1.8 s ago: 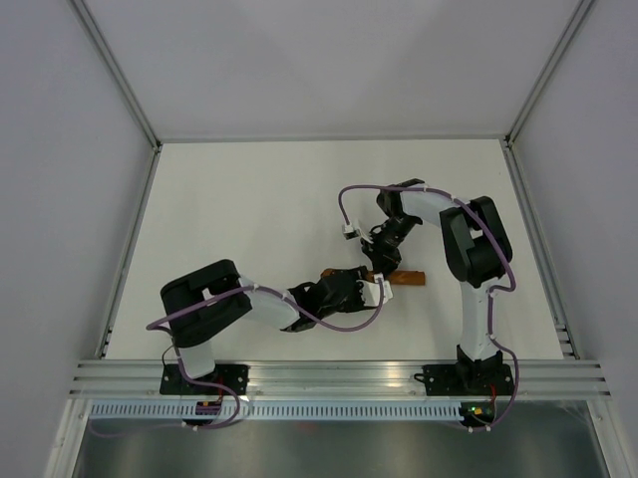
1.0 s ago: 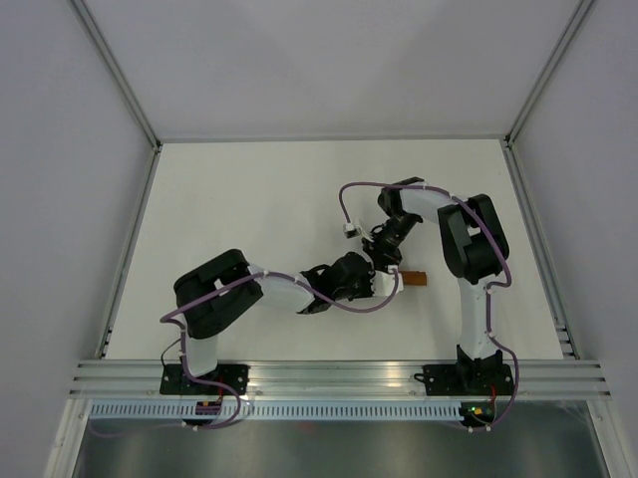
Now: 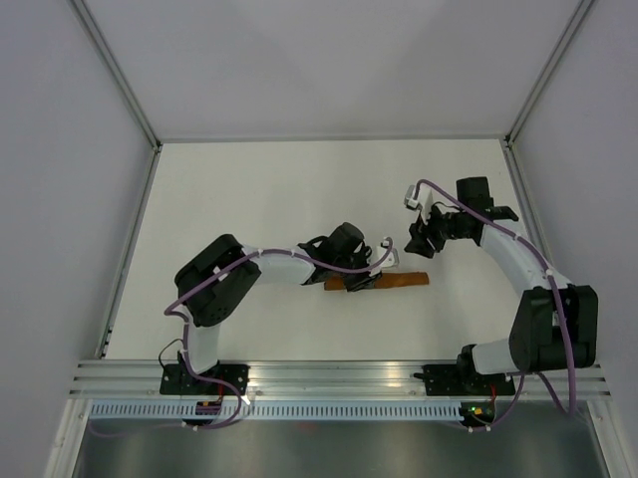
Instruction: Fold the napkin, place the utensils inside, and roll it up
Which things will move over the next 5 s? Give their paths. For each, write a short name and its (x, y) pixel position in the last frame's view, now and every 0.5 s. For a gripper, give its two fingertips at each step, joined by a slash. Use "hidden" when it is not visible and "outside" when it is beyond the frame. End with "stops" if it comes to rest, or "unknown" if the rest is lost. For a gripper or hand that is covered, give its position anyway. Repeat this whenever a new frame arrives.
brown cloth napkin: (377, 282) (377, 283) (377, 284) (378, 284) (379, 284) (379, 283) (380, 280) (383, 274) (386, 266) (391, 260) (395, 260)
robot's left gripper: (372, 280)/(373, 287) (374, 283)/(375, 289) (374, 285)/(375, 291) (374, 286)/(375, 291) (374, 285)/(376, 290) (375, 285)/(379, 289) (377, 284)/(381, 287) (380, 281)/(384, 283) (386, 270)/(391, 271) (390, 263)/(396, 264) (392, 263)/(400, 264)
robot's right gripper: (405, 249)/(410, 234) (398, 291)/(400, 272) (396, 289)/(398, 272) (414, 273)/(416, 268) (419, 298)/(419, 298) (414, 292)/(414, 292) (407, 280)/(407, 280) (404, 271)/(404, 271) (400, 253)/(400, 253) (397, 242)/(397, 242) (394, 240)/(394, 240)

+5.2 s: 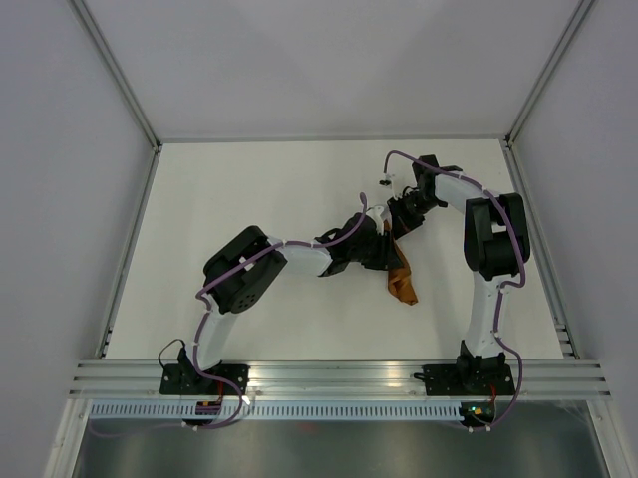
robot's left gripper: (393, 264)/(402, 265) (392, 264)/(403, 265) (393, 255)/(409, 258) (394, 246)/(410, 248) (370, 247)/(385, 248) (373, 254)/(380, 254) (380, 261)/(383, 260) (388, 257)/(390, 257) stops
robot's right gripper: (393, 238)/(393, 238) (393, 237)/(393, 237) (393, 236)/(393, 236) (399, 232)/(399, 232) (412, 227)/(413, 227) (429, 235)/(430, 235) (420, 245)/(420, 245) (414, 258)/(414, 258) (405, 262)/(405, 262) (408, 258)/(408, 258) (418, 249)/(419, 249)

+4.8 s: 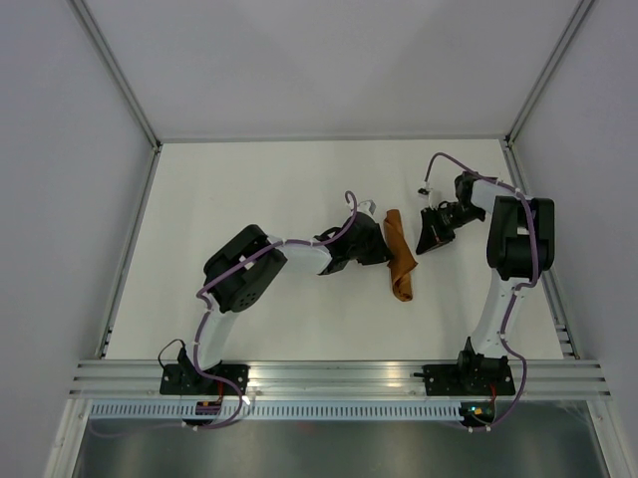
robot's left gripper: (389, 257)/(392, 256) (387, 255)/(392, 254) (391, 248)/(403, 250) (342, 243)/(352, 242) (330, 215)/(340, 212) (339, 219)/(349, 217) (397, 246)/(411, 251) (403, 259)/(415, 272) (401, 255)/(409, 270) (404, 261)/(405, 264) (392, 253)/(392, 253)
robot's right gripper: (417, 252)/(418, 252) (415, 245)/(418, 244) (412, 245)/(417, 244) (407, 236)/(414, 232) (392, 235)/(402, 228) (394, 224)/(406, 216) (429, 217)/(441, 214) (441, 214)/(452, 212) stops

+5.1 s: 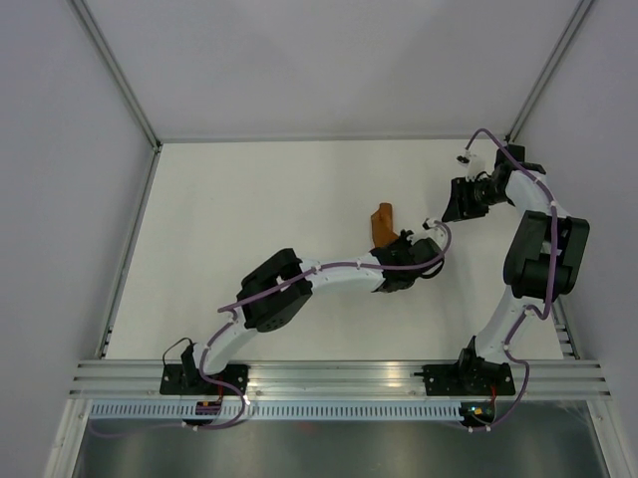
brown cloth napkin: (390, 245) (390, 248) (382, 248) (377, 247) (375, 245) (375, 245) (373, 246) (363, 252) (364, 272) (363, 284) (358, 291)
robot's left gripper: (388, 246)/(388, 246) (358, 245)/(358, 245) (345, 244)/(363, 248) (405, 231)/(424, 239) (393, 233)/(411, 241) (391, 240)/(408, 249) (391, 247)/(398, 251) (384, 255)/(388, 257) (376, 280)/(378, 282) (368, 301)/(370, 303) (366, 307)/(367, 307)
robot's right gripper: (444, 219)/(453, 218) (441, 223)/(451, 222) (415, 227)/(424, 223) (432, 204)/(442, 202) (447, 207)/(458, 206) (452, 207)/(463, 207) (456, 211)/(466, 211) (454, 217)/(463, 215) (434, 244)/(441, 234) (400, 286)/(399, 265) (386, 316)/(380, 294)

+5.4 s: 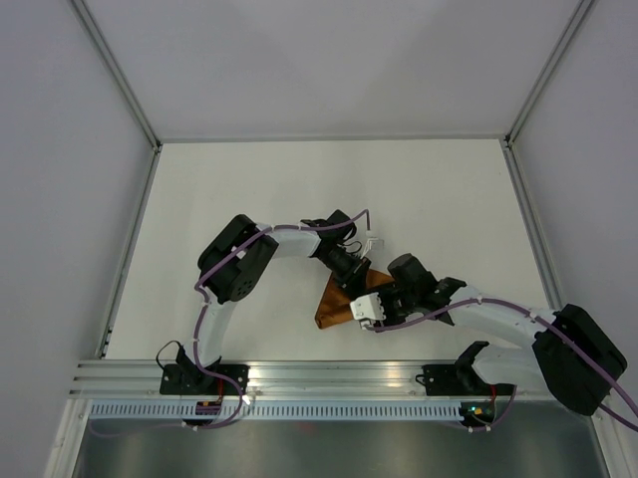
brown cloth napkin: (354, 297) (353, 297) (353, 297) (352, 297) (352, 298) (357, 307) (370, 316) (375, 319) (375, 319) (376, 316) (377, 311)
robot's left gripper: (363, 307)/(364, 307) (363, 308)/(364, 309) (360, 308)/(363, 309) (344, 275)/(350, 280) (286, 238)/(297, 240) (302, 259)/(315, 266) (340, 305)/(348, 320) (361, 326)/(365, 347) (368, 321)/(371, 336) (373, 327)/(374, 332) (372, 320)/(374, 324)
robot's right gripper: (377, 317)/(371, 297) (373, 315)/(367, 296) (369, 311)/(366, 303) (367, 312)/(363, 304) (366, 311)/(362, 305) (369, 319)/(368, 317) (376, 329)/(375, 327) (378, 331)/(377, 329) (378, 331)/(377, 329) (379, 328)/(378, 323) (383, 258)/(386, 247)

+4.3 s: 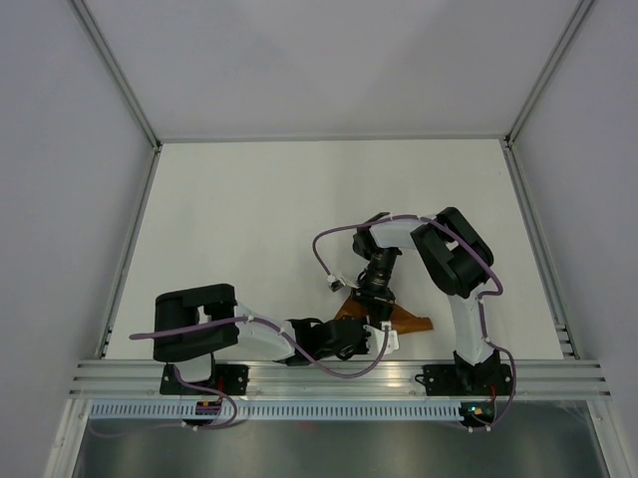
brown cloth napkin: (376, 319) (376, 312) (380, 309) (382, 306) (381, 305) (379, 304) (371, 301) (366, 297) (365, 294) (369, 296) (373, 297)
robot's left gripper: (373, 329)/(373, 334) (373, 323)/(374, 327) (375, 315)/(377, 319) (378, 312)/(378, 315) (377, 312)/(378, 315) (377, 311)/(378, 313) (357, 291)/(362, 297) (307, 262)/(317, 267) (335, 284)/(344, 296) (362, 295)/(366, 311) (365, 302)/(368, 314)
robot's right gripper: (379, 331)/(379, 329) (373, 284)/(373, 274) (400, 267)/(404, 252) (396, 314)/(394, 296) (389, 324)/(385, 306) (385, 314)/(384, 308) (378, 309)/(377, 304) (373, 306)/(371, 302) (372, 304)/(371, 301) (374, 308)/(374, 305) (376, 310)/(375, 308)

